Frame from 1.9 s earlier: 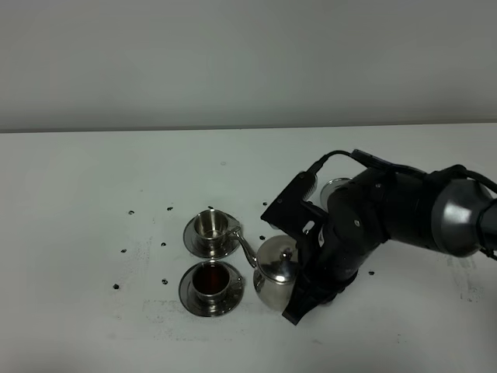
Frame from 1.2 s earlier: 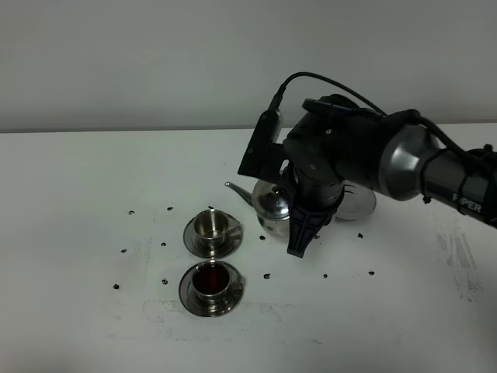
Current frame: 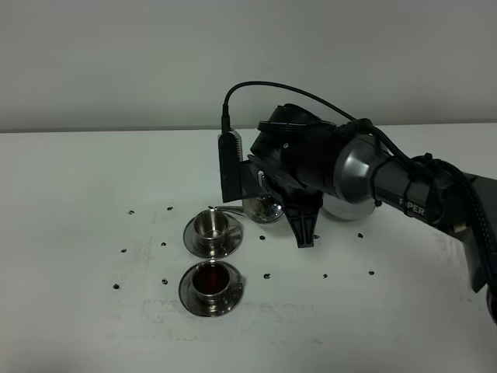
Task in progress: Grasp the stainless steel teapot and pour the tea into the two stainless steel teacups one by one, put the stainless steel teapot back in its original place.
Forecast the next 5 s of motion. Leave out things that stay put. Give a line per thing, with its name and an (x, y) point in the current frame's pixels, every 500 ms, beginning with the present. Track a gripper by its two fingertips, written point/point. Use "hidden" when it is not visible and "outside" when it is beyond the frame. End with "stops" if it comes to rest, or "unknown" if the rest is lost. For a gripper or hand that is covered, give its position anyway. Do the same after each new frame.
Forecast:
stainless steel teapot: (269, 197) (265, 195) (263, 193) (260, 192) (255, 194) (261, 192) stops
black robot gripper: (303, 199)/(305, 192) (299, 194)/(301, 187) (297, 189)/(299, 182) (294, 185)/(297, 178) (289, 184)/(291, 177) (295, 180)/(297, 173) (295, 178)/(297, 171) (295, 174)/(297, 167) (294, 175)/(297, 168) (291, 173)/(294, 166) (290, 170)/(292, 163)

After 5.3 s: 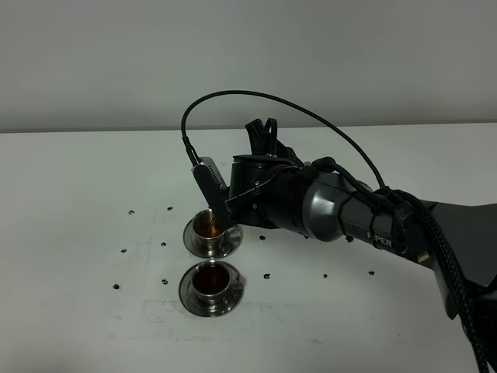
stainless steel teapot: (259, 189) (258, 189) (257, 188) (256, 187) (256, 186) (256, 185) (256, 184) (256, 186) (253, 185) (249, 177) (263, 191)
black robot gripper: (289, 168)/(291, 161) (287, 167)/(290, 160) (286, 166)/(288, 159) (284, 164)/(287, 157) (284, 163)/(287, 156) (284, 161)/(287, 154) (284, 161)/(287, 154) (284, 163)/(287, 156) (284, 170)/(286, 163) (284, 183)/(287, 177) (296, 206)/(301, 199)

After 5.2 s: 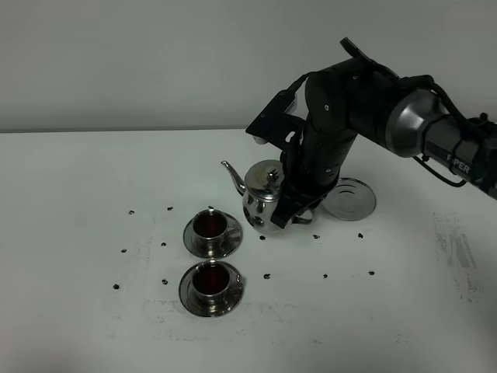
stainless steel teapot: (268, 196) (263, 206) (300, 177) (328, 159) (335, 168) (342, 177) (347, 184) stops
black robot gripper: (300, 213)/(305, 207) (293, 223)/(299, 217) (328, 194)/(335, 189) (355, 176)/(362, 170) (360, 184)/(367, 179) (366, 193)/(373, 188) (368, 195)/(376, 192) (361, 183)/(376, 183) outside outside outside

